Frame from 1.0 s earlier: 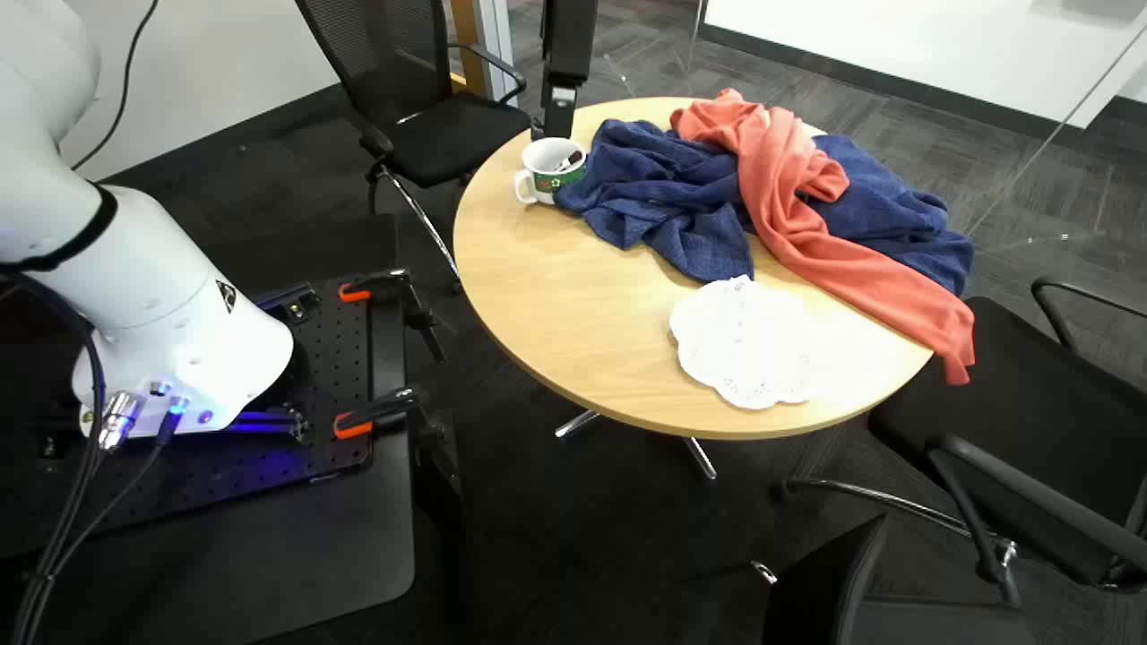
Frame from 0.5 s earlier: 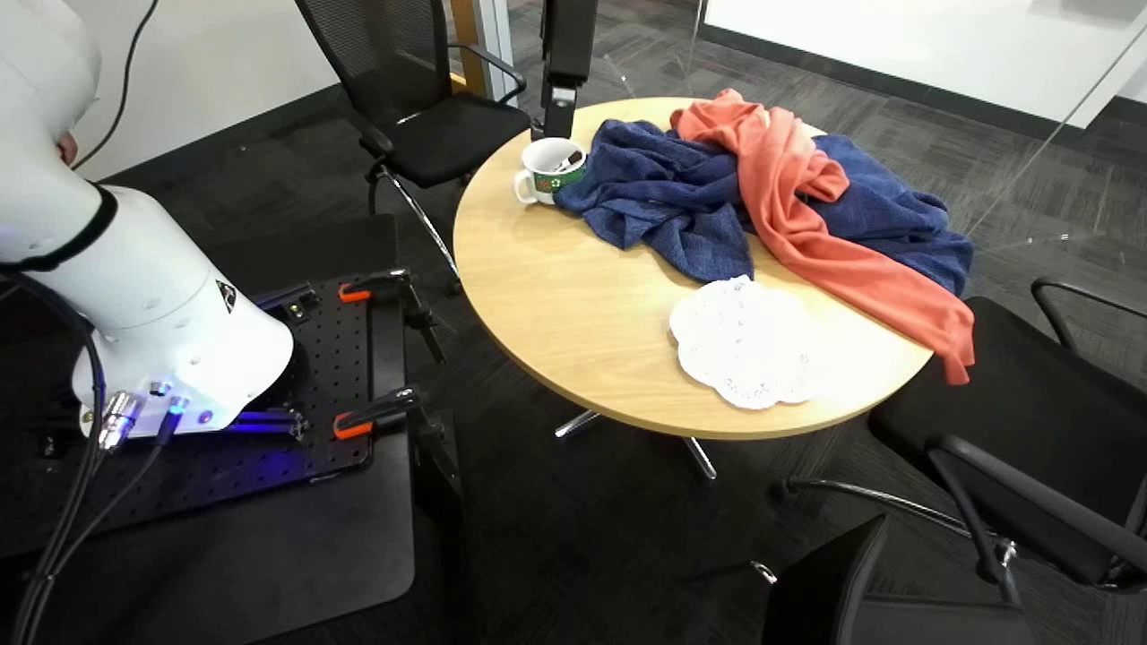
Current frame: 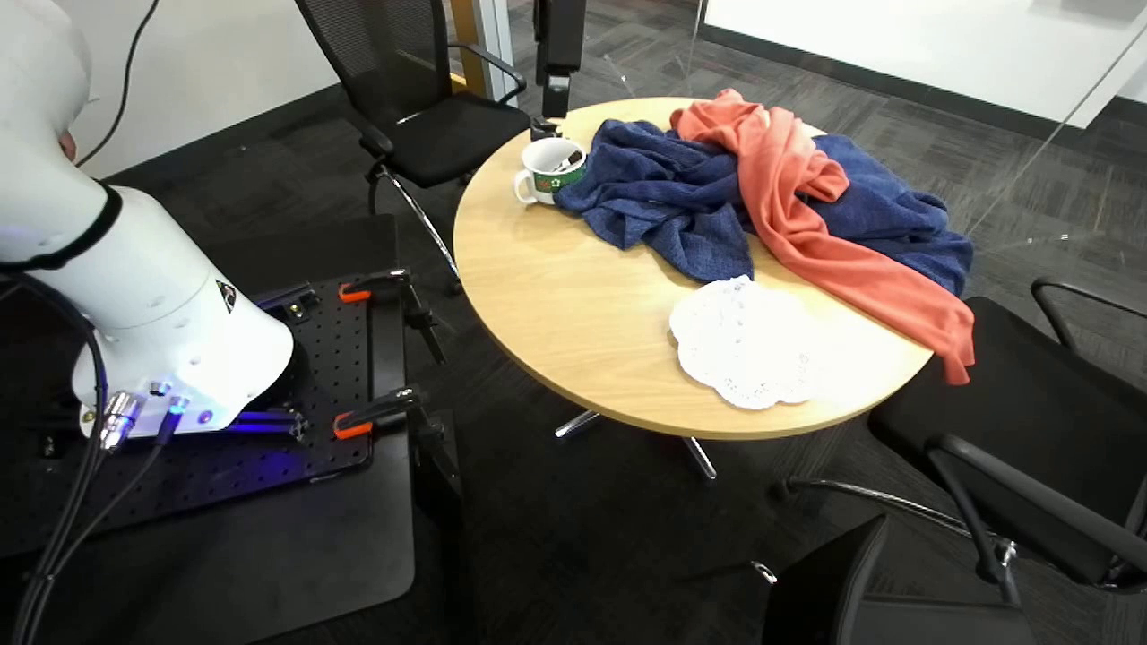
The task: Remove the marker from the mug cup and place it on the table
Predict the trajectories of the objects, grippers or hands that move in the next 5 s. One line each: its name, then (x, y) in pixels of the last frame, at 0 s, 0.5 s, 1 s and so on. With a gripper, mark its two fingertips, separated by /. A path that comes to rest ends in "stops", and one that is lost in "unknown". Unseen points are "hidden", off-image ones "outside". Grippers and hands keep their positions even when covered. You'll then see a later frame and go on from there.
gripper: (560, 115)/(549, 85) (547, 101)/(540, 65) (533, 98)/(527, 64) (526, 99)/(519, 66) (521, 92)/(515, 60) (507, 94)/(502, 64) (516, 108)/(511, 79) (532, 125)/(527, 96) (546, 147)/(541, 119) (554, 154)/(548, 129) (562, 162)/(558, 142)

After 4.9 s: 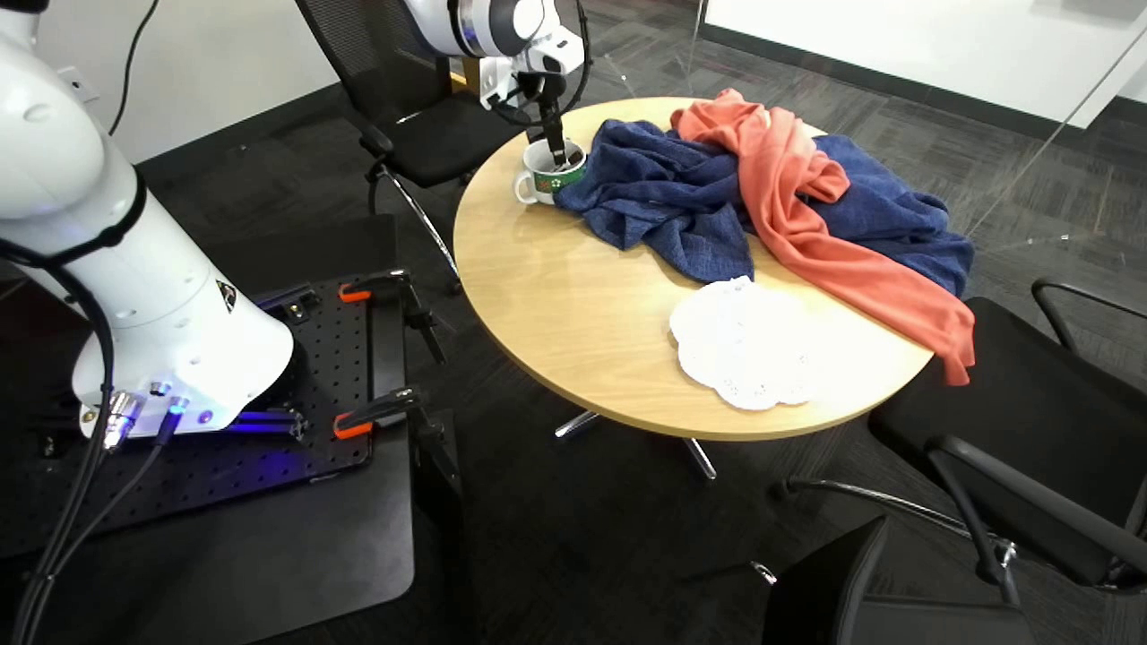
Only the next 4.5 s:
white marker with black cap: (559, 172) (559, 172) (559, 169) (563, 134) (584, 96) (601, 116) (586, 178) (555, 220) (546, 239) (545, 254)
gripper: (561, 161)/(557, 141) (567, 171)/(564, 152) (565, 171)/(564, 166) (571, 132)/(570, 126) (594, 83)/(594, 77) (613, 119)/(614, 113) (598, 180)/(600, 174) (565, 222)/(567, 216) (554, 241)/(556, 234) (554, 243)/(558, 225)

